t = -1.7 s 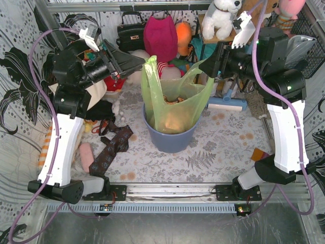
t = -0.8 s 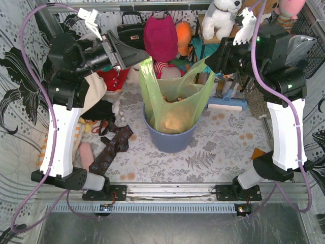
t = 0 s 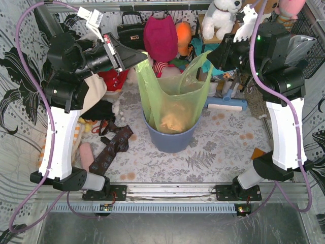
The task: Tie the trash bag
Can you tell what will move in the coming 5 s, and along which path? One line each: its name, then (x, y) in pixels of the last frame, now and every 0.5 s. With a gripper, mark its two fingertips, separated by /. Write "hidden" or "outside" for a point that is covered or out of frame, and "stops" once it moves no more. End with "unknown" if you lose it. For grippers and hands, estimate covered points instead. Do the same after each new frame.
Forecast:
green plastic trash bag: (172, 99) (173, 99) (173, 98) (174, 95) (175, 97) (174, 101) (170, 106) (172, 106) (172, 105) (173, 104) (172, 102)
robot's left gripper: (146, 56)/(146, 56) (147, 56)/(147, 56) (147, 56)/(147, 56) (144, 57)/(144, 57) (144, 76)/(144, 76) (143, 75)/(143, 75) (143, 73)/(143, 73) (146, 75)/(146, 75) (147, 81)/(147, 81) (151, 81)/(150, 84) (143, 73)/(147, 88)
robot's right gripper: (209, 55)/(211, 54) (202, 51)/(210, 50) (209, 47)/(210, 47) (216, 39)/(216, 39) (218, 60)/(222, 59) (207, 51)/(210, 48) (163, 79)/(167, 78) (166, 61)/(178, 48) (155, 90)/(154, 64) (147, 88)/(145, 83) (148, 75)/(148, 75)

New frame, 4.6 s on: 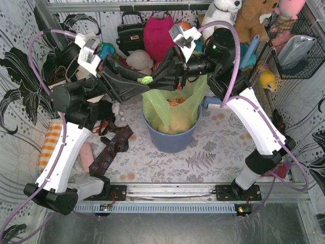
green plastic trash bag: (173, 104) (172, 101) (173, 102) (174, 101) (173, 101) (174, 100) (174, 100) (174, 100) (174, 100) (174, 97) (170, 92)
robot's left gripper: (151, 77)/(149, 87) (145, 75)/(149, 89) (166, 82)/(168, 89) (164, 82)/(164, 82) (166, 82)/(166, 82) (166, 80)/(166, 80) (166, 80)/(166, 80) (166, 80)/(166, 80) (166, 81)/(166, 81) (166, 80)/(166, 80) (150, 59)/(150, 59)
robot's right gripper: (147, 86)/(146, 84) (148, 73)/(148, 73) (148, 69)/(149, 64) (181, 40)/(197, 30) (188, 58)/(200, 54) (186, 57)/(196, 52) (181, 59)/(192, 55) (182, 57)/(190, 53) (184, 59)/(188, 57) (186, 47)/(187, 46) (208, 33)/(208, 33)

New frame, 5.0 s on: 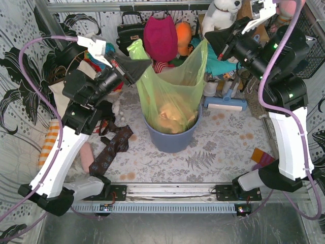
green plastic trash bag: (170, 92) (172, 97) (173, 99) (174, 98) (173, 97) (175, 92) (175, 89) (174, 93) (171, 96) stops
robot's left gripper: (151, 60)/(151, 60) (159, 65)/(159, 65) (160, 77)/(160, 77) (159, 78)/(159, 78) (157, 75)/(157, 75) (156, 47)/(156, 47) (159, 59)/(159, 59) (157, 60)/(157, 60) (152, 65)/(153, 75) (143, 55)/(149, 63) (144, 54)/(146, 57)
robot's right gripper: (207, 33)/(207, 33) (207, 40)/(218, 37) (199, 57)/(212, 55) (210, 66)/(214, 65) (210, 60)/(210, 60) (217, 44)/(217, 44) (207, 50)/(207, 50) (206, 53)/(206, 53) (204, 60)/(204, 60) (211, 48)/(220, 46) (212, 50)/(220, 48)

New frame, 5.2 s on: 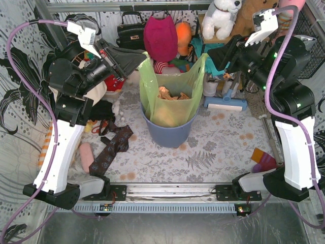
robot's left gripper: (143, 52)/(145, 54) (144, 54)/(144, 54) (142, 53)/(142, 53) (142, 53)/(142, 53) (139, 49)/(139, 49) (137, 48)/(137, 48) (135, 50)/(135, 50) (136, 44)/(136, 44) (121, 25)/(129, 37) (169, 30)/(177, 41) (194, 42)/(205, 57)
robot's right gripper: (210, 50)/(219, 48) (205, 51)/(217, 48) (203, 50)/(208, 49) (206, 55)/(211, 54) (212, 39)/(212, 39) (210, 41)/(210, 41) (210, 44)/(210, 44) (210, 37)/(210, 37) (209, 38)/(209, 38) stops

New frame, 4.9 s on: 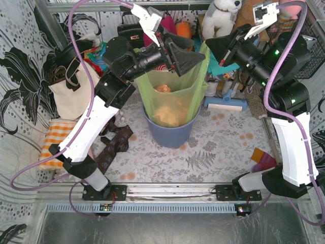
green plastic trash bag: (173, 90) (173, 91) (173, 91) (173, 91) (171, 91) (165, 93) (164, 95) (164, 97) (164, 97) (165, 97) (169, 98)
robot's left gripper: (192, 41)/(202, 54) (199, 41)/(210, 58) (205, 44)/(212, 55) (209, 49)/(210, 52) (207, 55)/(207, 55) (202, 77)/(202, 77) (195, 94)/(195, 94) (195, 94)/(195, 94) (195, 95)/(195, 95) (195, 95)/(195, 95) (186, 82)/(186, 82)
robot's right gripper: (208, 40)/(208, 40) (210, 41)/(210, 41) (209, 41)/(209, 41) (208, 42)/(208, 42) (204, 43)/(211, 41) (196, 43)/(204, 39) (170, 50)/(176, 39) (148, 56)/(148, 44) (140, 59)/(139, 51) (137, 53)/(137, 53) (163, 41)/(163, 41)

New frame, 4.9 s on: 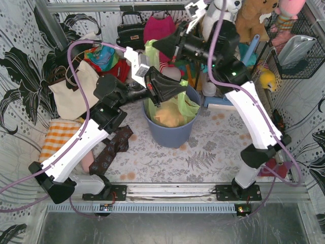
green plastic trash bag: (169, 97) (170, 100) (170, 102) stops
robot's left gripper: (188, 86)/(188, 86) (180, 74)/(180, 74) (174, 72)/(174, 72) (171, 71)/(171, 71) (169, 72)/(169, 72) (169, 72)/(169, 72) (169, 72)/(169, 72) (169, 73)/(169, 73) (170, 72)/(170, 72) (170, 75)/(170, 75) (163, 71)/(172, 80)
robot's right gripper: (154, 42)/(154, 42) (181, 57)/(181, 57) (184, 71)/(184, 71) (178, 80)/(178, 80) (173, 92)/(173, 92) (169, 96)/(169, 96) (166, 95)/(166, 95) (161, 103)/(161, 103) (159, 101)/(159, 101) (169, 97)/(169, 97) (171, 92)/(171, 92)

